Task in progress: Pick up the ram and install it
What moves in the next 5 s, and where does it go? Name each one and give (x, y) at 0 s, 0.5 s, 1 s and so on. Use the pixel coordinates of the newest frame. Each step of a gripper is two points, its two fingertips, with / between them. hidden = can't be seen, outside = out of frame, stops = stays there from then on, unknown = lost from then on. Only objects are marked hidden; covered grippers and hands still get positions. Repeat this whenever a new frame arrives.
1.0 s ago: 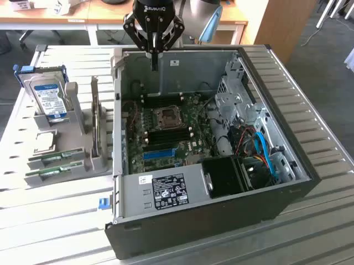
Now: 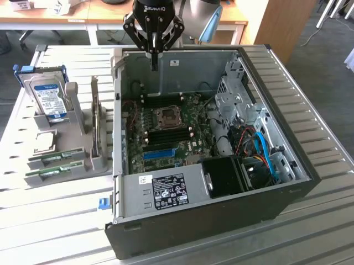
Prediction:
black two-finger gripper: (153, 71)/(157, 71) (150, 71)/(153, 71) (146, 71)/(150, 71) (143, 71)/(147, 71) (140, 71)/(144, 71) (136, 71)/(140, 71) (132, 72)/(136, 72) (129, 72)/(132, 72) (124, 72)/(128, 72) (120, 72)/(123, 72) (115, 73)/(119, 73)

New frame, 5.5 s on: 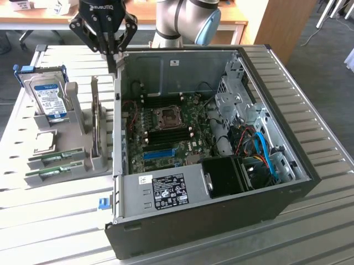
black two-finger gripper: (111, 73)/(114, 73) (105, 73)/(109, 73) (100, 73)/(104, 73) (94, 74)/(98, 74) (89, 74)/(93, 74) (83, 74)/(87, 74) (76, 74)/(80, 74) (70, 75)/(74, 75) (63, 75)/(67, 75) (58, 76)/(61, 76) (52, 76)/(56, 76)

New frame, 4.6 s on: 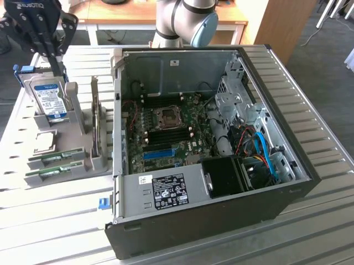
black two-finger gripper: (56, 76)/(60, 76) (51, 76)/(55, 76) (46, 77)/(50, 76) (41, 77)/(45, 76) (36, 77)/(40, 77) stops

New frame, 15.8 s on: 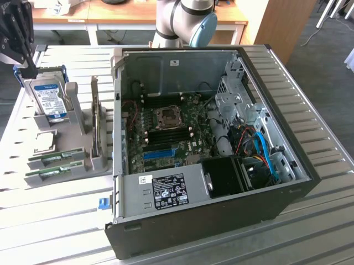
black two-finger gripper: (29, 78)/(31, 75) (29, 78)/(31, 75) (29, 78)/(31, 75) (29, 79)/(31, 75) (29, 81)/(32, 75) (29, 84)/(33, 76) (30, 86)/(34, 77) (32, 91)/(36, 81) (35, 96)/(38, 85) (36, 99)/(40, 89) (38, 103)/(41, 93)

